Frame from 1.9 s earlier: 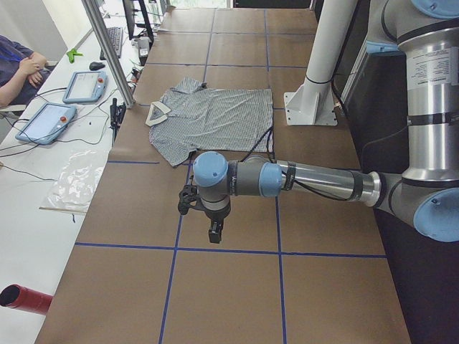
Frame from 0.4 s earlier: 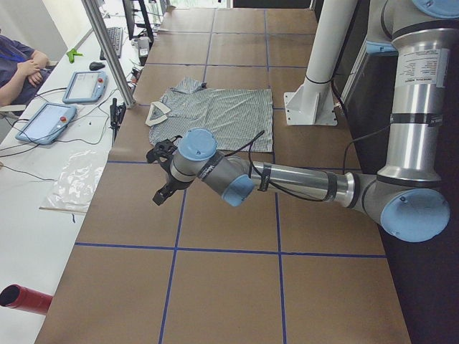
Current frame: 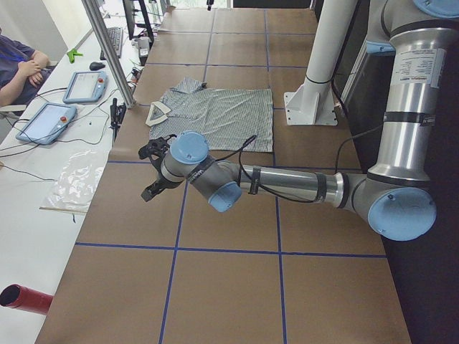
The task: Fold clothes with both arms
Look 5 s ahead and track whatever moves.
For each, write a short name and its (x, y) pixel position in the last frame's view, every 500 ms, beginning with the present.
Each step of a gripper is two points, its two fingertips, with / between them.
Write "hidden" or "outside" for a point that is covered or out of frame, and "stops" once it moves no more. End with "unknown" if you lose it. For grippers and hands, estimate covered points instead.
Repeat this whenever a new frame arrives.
robot's right gripper: (210, 11)/(209, 6) (191, 43)/(192, 37) (184, 67)/(187, 62) (185, 76)/(188, 72) (186, 79)/(188, 75) (185, 81)/(187, 77) (185, 82)/(187, 78) (185, 80)/(185, 80) (182, 80)/(183, 80) (182, 90)/(182, 90) (181, 97)/(181, 97)

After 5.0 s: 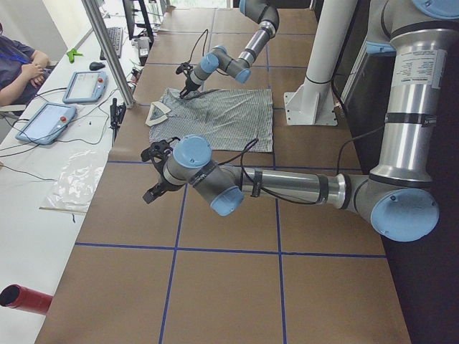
robot's left gripper: (151, 198)/(172, 184) (151, 200)/(172, 185) (151, 203)/(172, 187) (150, 195)/(167, 177) (154, 158)/(166, 140) (167, 150)/(171, 137) (171, 159)/(173, 150) (168, 168)/(170, 159) (167, 168)/(170, 160) (168, 166)/(171, 160) (170, 165)/(170, 165)
robot's right gripper: (181, 97)/(181, 97) (179, 99)/(182, 96) (174, 96)/(180, 87) (177, 83)/(179, 74) (181, 52)/(180, 45) (191, 30)/(188, 24) (193, 26)/(190, 20) stops

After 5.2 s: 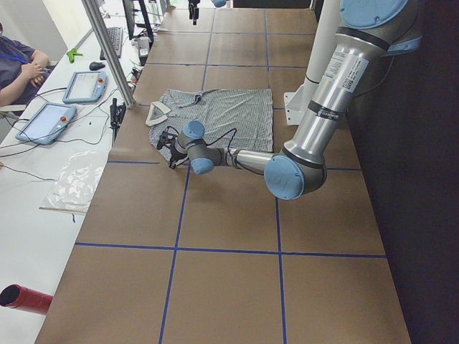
robot's left gripper: (170, 164)/(171, 164) (170, 153)/(170, 153) (173, 128)/(173, 127) (175, 120)/(175, 119) (178, 116)/(180, 111) (189, 117)/(195, 104) (213, 120)/(218, 106) (244, 134)/(246, 119) (266, 146)/(266, 137) (270, 153)/(269, 144) (270, 153)/(269, 146)
robot's right gripper: (195, 26)/(192, 21) (196, 26)/(192, 21) (196, 26)/(192, 21) (196, 27)/(193, 21) (195, 27)/(192, 22) (202, 40)/(203, 36) (234, 63)/(236, 59) (262, 76)/(264, 72) (267, 78)/(269, 74) stops

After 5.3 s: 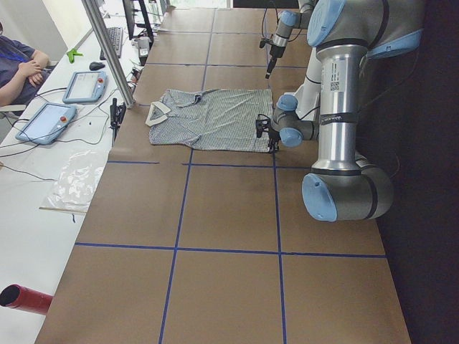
striped polo shirt: (212, 120) (212, 120) (212, 120) (212, 120) (212, 120) (212, 120) (212, 120) (212, 120) (212, 120) (222, 116) (232, 113)
robot's left gripper: (270, 153)/(269, 147) (270, 153)/(270, 148) (270, 152)/(270, 149) (270, 150)/(270, 150) (270, 149)/(270, 149) (270, 148)/(270, 148) (270, 148)/(270, 148) (270, 148)/(270, 148) (270, 148)/(270, 147) (275, 131)/(275, 130) (290, 105)/(290, 105)
robot's right gripper: (267, 78)/(269, 74) (267, 78)/(269, 74) (267, 78)/(269, 74) (268, 79)/(270, 75) (272, 86)/(273, 83) (271, 91)/(273, 87) (270, 91)/(271, 88) (269, 93)/(271, 90) (268, 91)/(268, 91) (268, 77)/(269, 77) (280, 56)/(280, 55)

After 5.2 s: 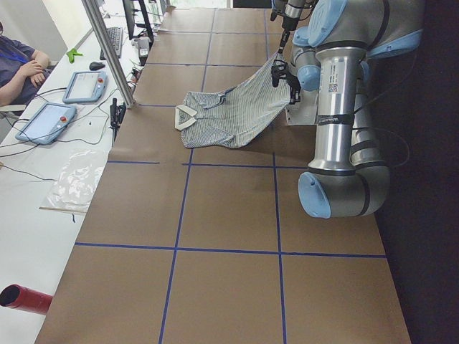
striped polo shirt: (235, 112) (227, 114) (219, 117) (215, 118) stops
robot's left gripper: (291, 104)/(291, 103) (263, 101)/(263, 101) (234, 101)/(234, 101) (210, 111)/(210, 111) (196, 130)/(196, 130) (192, 139)/(192, 139) (192, 140)/(192, 139) (192, 141)/(193, 137) (202, 143)/(209, 130) (225, 151)/(227, 142) (239, 148)/(239, 141)
robot's right gripper: (280, 53)/(280, 53) (259, 55)/(259, 55) (235, 54)/(235, 54) (214, 67)/(214, 66) (202, 79)/(203, 79) (200, 82)/(200, 82) (198, 82)/(198, 82) (196, 84)/(198, 82) (196, 75)/(200, 67) (202, 64)/(204, 57) (202, 64)/(204, 56)

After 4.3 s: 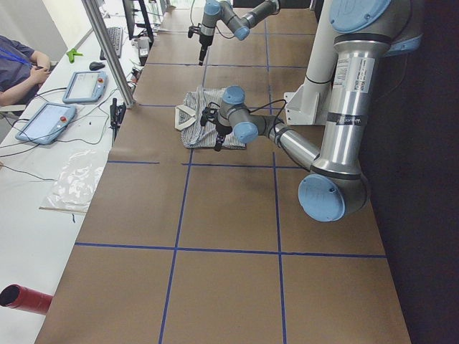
striped polo shirt: (214, 119) (214, 119) (214, 119) (214, 119) (214, 119) (214, 119) (214, 119) (214, 119) (210, 121) (205, 125) (190, 134)
robot's left gripper: (216, 150)/(221, 137) (235, 149)/(235, 143) (243, 146)/(243, 140) (243, 148)/(243, 141) (243, 149)/(243, 143) (243, 149)/(243, 143) (243, 148)/(243, 143) (243, 148)/(243, 144) (242, 147)/(242, 147) (207, 159)/(207, 159) (154, 164)/(154, 164)

